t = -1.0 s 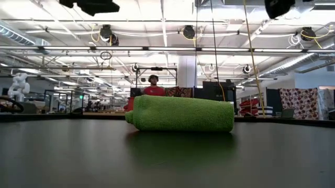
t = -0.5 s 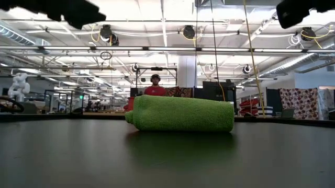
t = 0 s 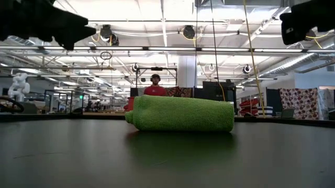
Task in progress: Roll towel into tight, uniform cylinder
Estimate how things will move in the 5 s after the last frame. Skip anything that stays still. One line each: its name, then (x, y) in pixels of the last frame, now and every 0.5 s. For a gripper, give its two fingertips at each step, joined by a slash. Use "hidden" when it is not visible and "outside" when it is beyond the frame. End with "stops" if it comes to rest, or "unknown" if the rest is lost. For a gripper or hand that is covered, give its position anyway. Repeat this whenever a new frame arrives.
left gripper: (96, 29)/(95, 33) (94, 42)/(93, 45) (94, 45)/(94, 48) stops
right gripper: (280, 15)/(280, 19) (275, 43)/(276, 46) stops

